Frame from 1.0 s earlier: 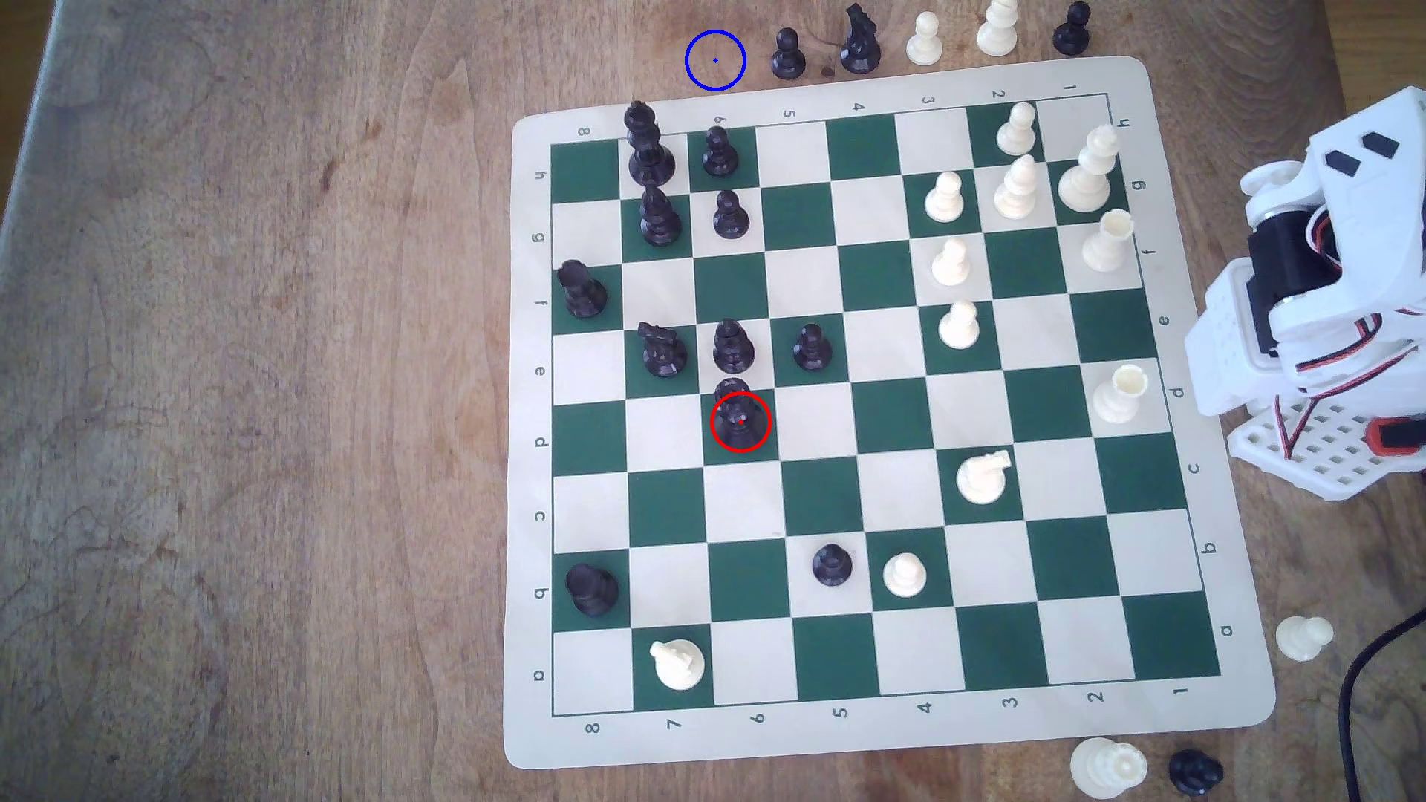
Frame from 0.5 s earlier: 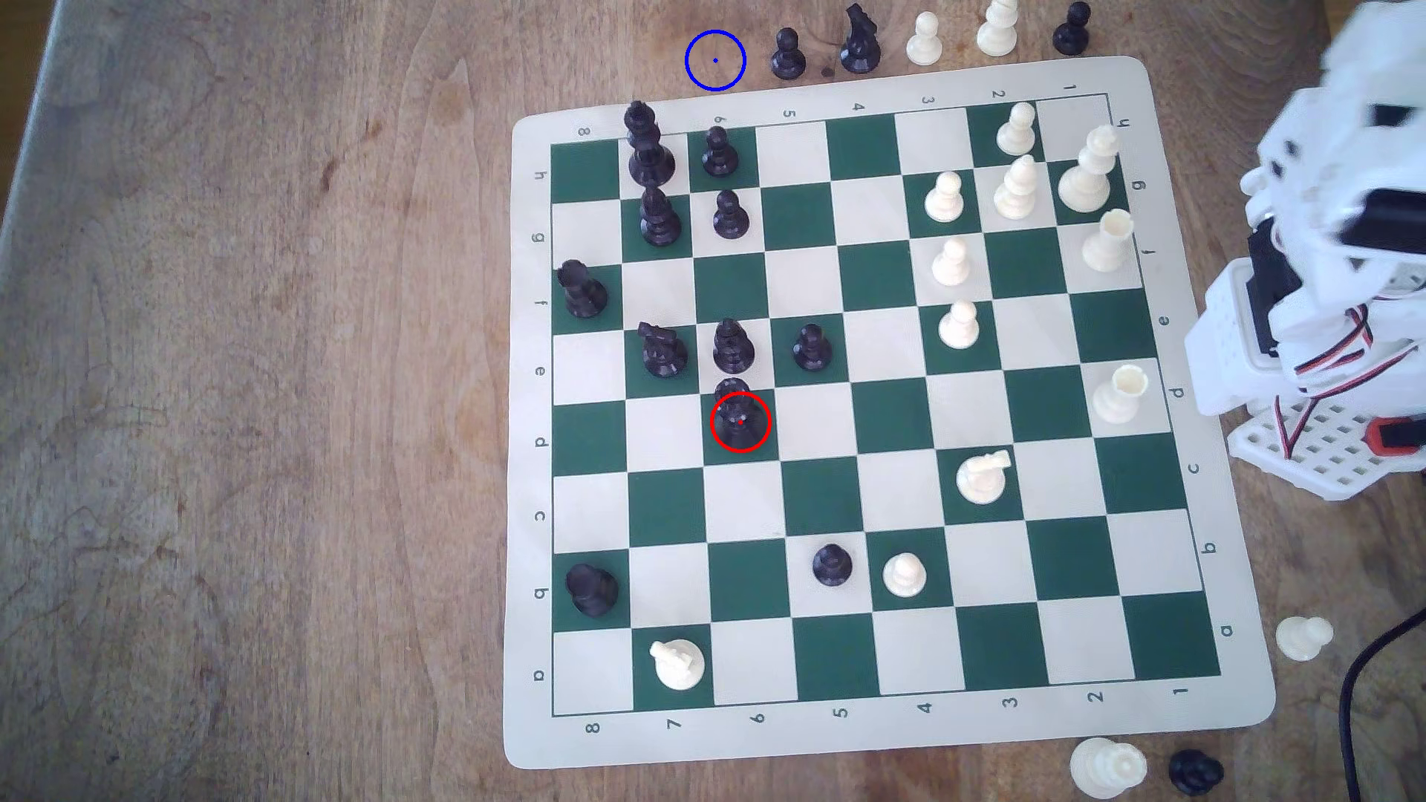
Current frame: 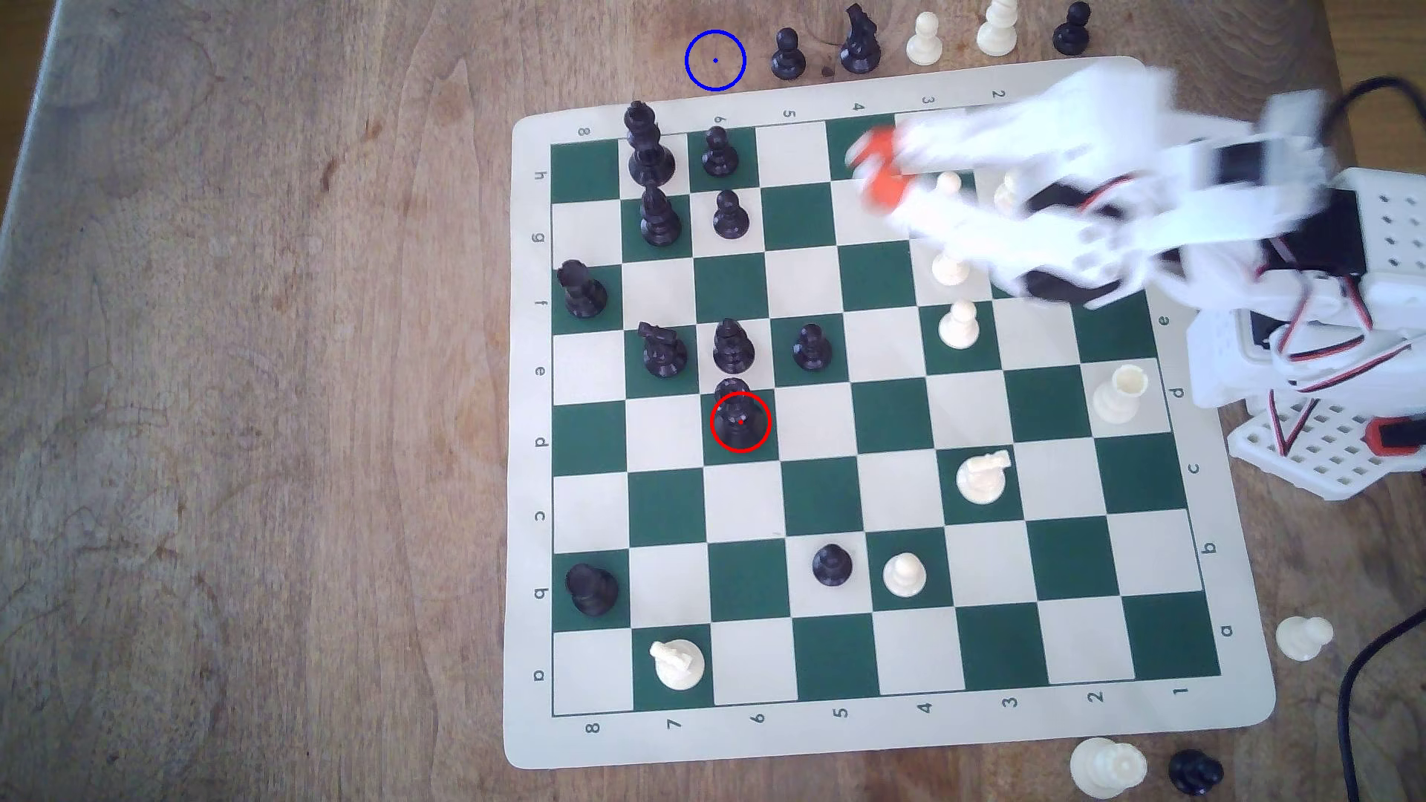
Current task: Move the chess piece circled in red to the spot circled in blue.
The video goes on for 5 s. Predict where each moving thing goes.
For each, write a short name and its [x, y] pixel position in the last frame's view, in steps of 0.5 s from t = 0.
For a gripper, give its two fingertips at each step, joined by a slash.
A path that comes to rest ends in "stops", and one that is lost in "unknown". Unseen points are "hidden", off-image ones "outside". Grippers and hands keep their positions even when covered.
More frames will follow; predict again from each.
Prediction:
black chess piece: [738, 414] [738, 414] [738, 414] [738, 414] [738, 414] [741, 413] [760, 407] [751, 253] [735, 62] [723, 55] [715, 51]
gripper: [864, 195]/[864, 194] [844, 344]/[841, 327] [749, 366]/[748, 337] [724, 388]/[723, 343] [725, 414]/[723, 371] [719, 415]/[717, 375] [732, 414]/[732, 398] [740, 196]/[744, 179] [726, 43]/[732, 30] [716, 26]/[722, 12] [704, 44]/[710, 30]

